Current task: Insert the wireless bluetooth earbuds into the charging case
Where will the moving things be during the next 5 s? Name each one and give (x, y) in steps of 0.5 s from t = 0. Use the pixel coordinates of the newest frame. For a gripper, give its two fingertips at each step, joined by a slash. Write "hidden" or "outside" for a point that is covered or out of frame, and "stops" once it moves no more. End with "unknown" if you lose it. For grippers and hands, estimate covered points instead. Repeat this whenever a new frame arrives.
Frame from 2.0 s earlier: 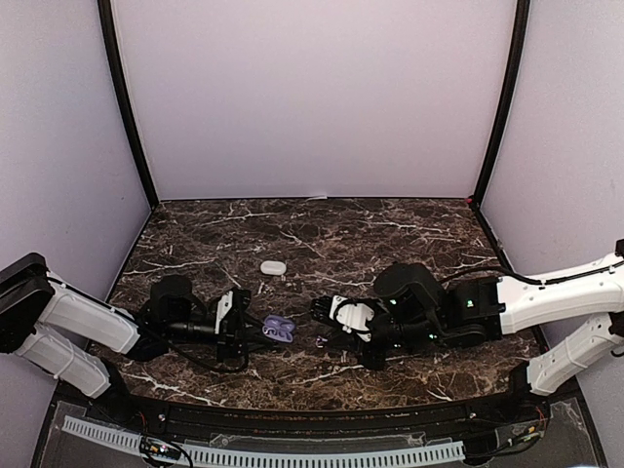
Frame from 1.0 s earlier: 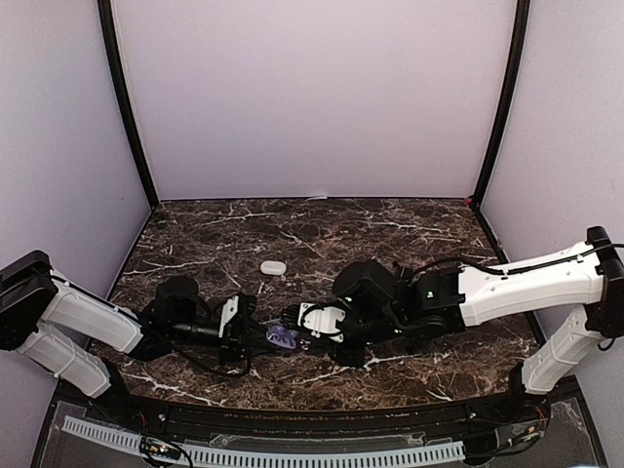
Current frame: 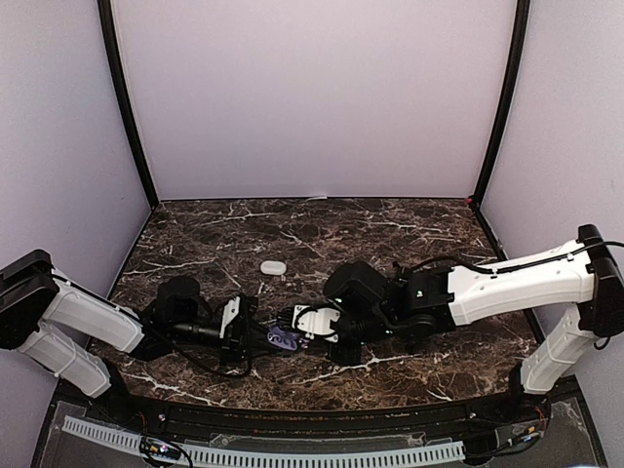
purple earbud: (303, 343) (301, 344) (298, 345) (295, 346) (292, 346) (290, 347) (291, 349) (292, 343) stops
robot's right gripper: (311, 344)/(311, 343) (308, 345)/(308, 345) (303, 344)/(303, 344) (302, 346)/(302, 346) (299, 347)/(299, 346) (296, 349)/(296, 347) (296, 348)/(297, 340) (298, 330)/(314, 313) (295, 334)/(320, 326) (290, 333)/(310, 327) (291, 332)/(305, 328)

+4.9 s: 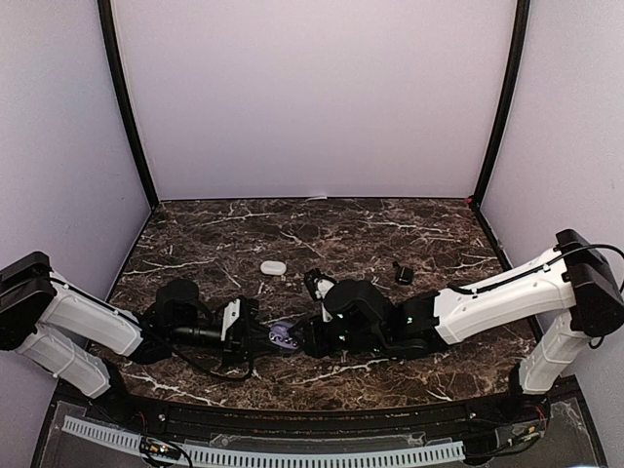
purple charging case: (284, 335) (284, 338) (284, 340) (284, 340) (285, 336) (286, 337) (287, 341) stops
robot's right gripper: (291, 331)/(306, 327) (290, 337)/(306, 332) (290, 341)/(305, 334) (287, 342)/(301, 335) (297, 339)/(320, 326) (327, 315)/(329, 314) (295, 340)/(295, 340) (309, 323)/(309, 323) (289, 335)/(289, 335) (295, 327)/(296, 326) (294, 341)/(294, 341)

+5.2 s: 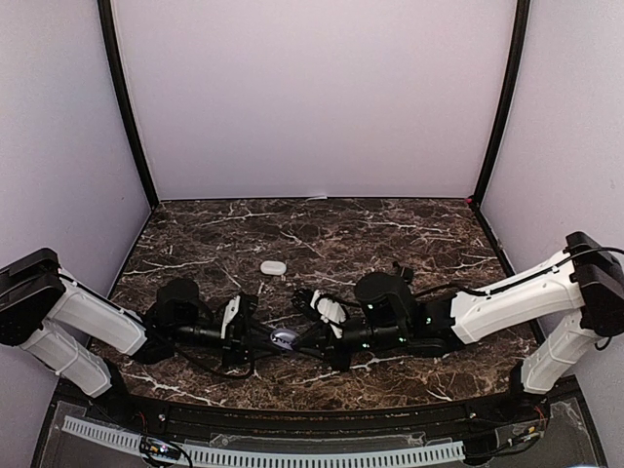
purple charging case: (285, 339) (283, 343) (282, 348) (281, 350) (281, 346) (282, 345) (286, 346) (285, 348) (284, 356) stops
purple earbud: (290, 344) hidden hidden hidden hidden (283, 351) (285, 352) (284, 353) (283, 361) (287, 360) hidden
robot's left gripper: (279, 338)/(279, 350) (279, 345)/(276, 358) (278, 348)/(274, 361) (277, 346)/(275, 359) (279, 343)/(276, 359) (278, 348)/(276, 358) (278, 345)/(276, 358) (279, 344)/(276, 359) (277, 351)/(268, 370) (281, 354)/(278, 362) (282, 348)/(280, 357)
robot's right gripper: (293, 349)/(294, 346) (299, 346)/(305, 326) (291, 359)/(291, 352) (290, 360)/(291, 352) (291, 355)/(292, 347) (288, 358)/(290, 346) (284, 370)/(286, 352) (279, 364)/(282, 353) (280, 377)/(281, 366) (282, 379)/(283, 364) (287, 375)/(289, 357)

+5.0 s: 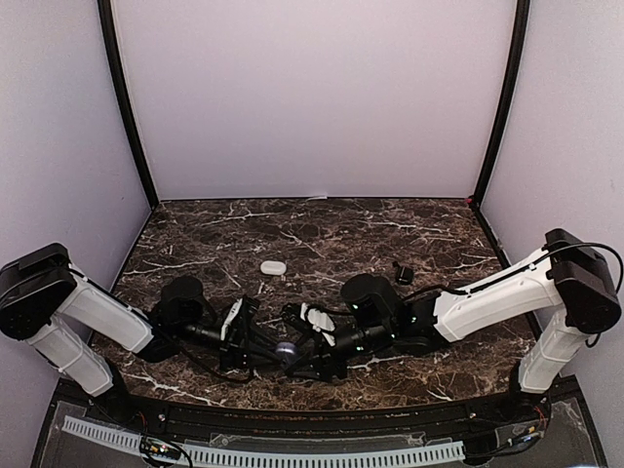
purple charging case: (287, 353) (285, 339) (239, 274) (231, 288) (240, 287) stops
black charging case: (404, 275) (404, 275) hidden hidden hidden hidden hidden hidden hidden (323, 336) (321, 342)
robot's left gripper: (282, 348)/(280, 357) (278, 335)/(277, 344) (233, 278)/(239, 278) (225, 295)/(229, 291) (222, 290)/(240, 273) (183, 275)/(208, 262) (178, 281)/(202, 273) (184, 276)/(205, 271) (194, 274)/(211, 272) (210, 284)/(221, 283) (215, 284)/(224, 284)
robot's right gripper: (287, 375)/(289, 357) (290, 362)/(297, 344) (330, 298)/(344, 286) (351, 277)/(367, 269) (389, 276)/(423, 273) (395, 267)/(422, 268) (398, 271)/(419, 274) (397, 274)/(413, 276) (370, 289)/(386, 283) (317, 346)/(326, 329) (317, 360)/(333, 324)

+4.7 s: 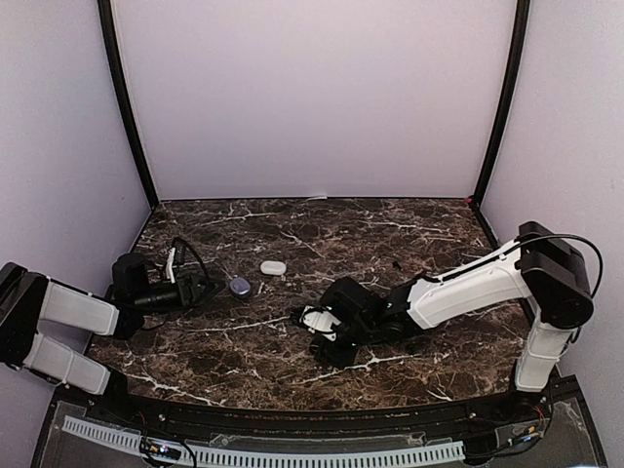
black charging case: (321, 344) (322, 340) (323, 336) (323, 335) (323, 335) (322, 335) (321, 335) (313, 337) (305, 338) stops
robot's left gripper: (213, 285)/(223, 284) (216, 285)/(226, 284) (224, 283)/(235, 284) (249, 292)/(263, 303) (282, 316)/(299, 344) (296, 325)/(314, 354) (308, 322)/(324, 350) (317, 328)/(327, 350) (300, 330)/(309, 353) stops
robot's right gripper: (316, 358)/(327, 334) (325, 358)/(343, 321) (341, 327)/(369, 299) (337, 331)/(364, 307) (345, 325)/(368, 318) (350, 321)/(370, 322) (352, 319)/(370, 321) (350, 325)/(366, 327) (342, 334)/(354, 336) (321, 331)/(329, 333) (312, 335)/(320, 337)

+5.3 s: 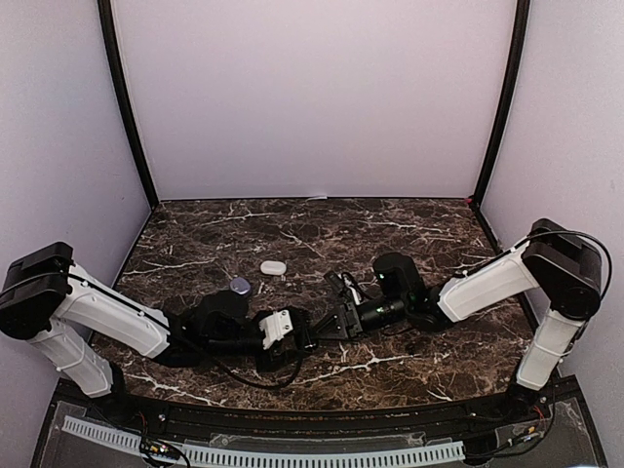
black charging case: (308, 339) (308, 340) (308, 340) (308, 340) (308, 340) (308, 340) (309, 338) (321, 331) (328, 328) (306, 333) (301, 336)
robot's left gripper: (302, 328)/(309, 353) (302, 328)/(308, 354) (302, 329)/(309, 355) (302, 328)/(309, 354) (302, 328)/(309, 354) (301, 327)/(309, 355) (299, 318)/(312, 361) (284, 294)/(302, 331) (262, 291)/(277, 314) (290, 333)/(286, 356) (282, 327)/(278, 363)
robot's right gripper: (311, 335)/(317, 337) (310, 336)/(316, 338) (312, 337)/(316, 339) (310, 338)/(316, 339) (310, 340)/(315, 342) (311, 341)/(313, 342) (315, 338)/(318, 339) (327, 332)/(330, 332) (334, 331)/(337, 328) (311, 334)/(313, 329) (309, 339)/(311, 334)

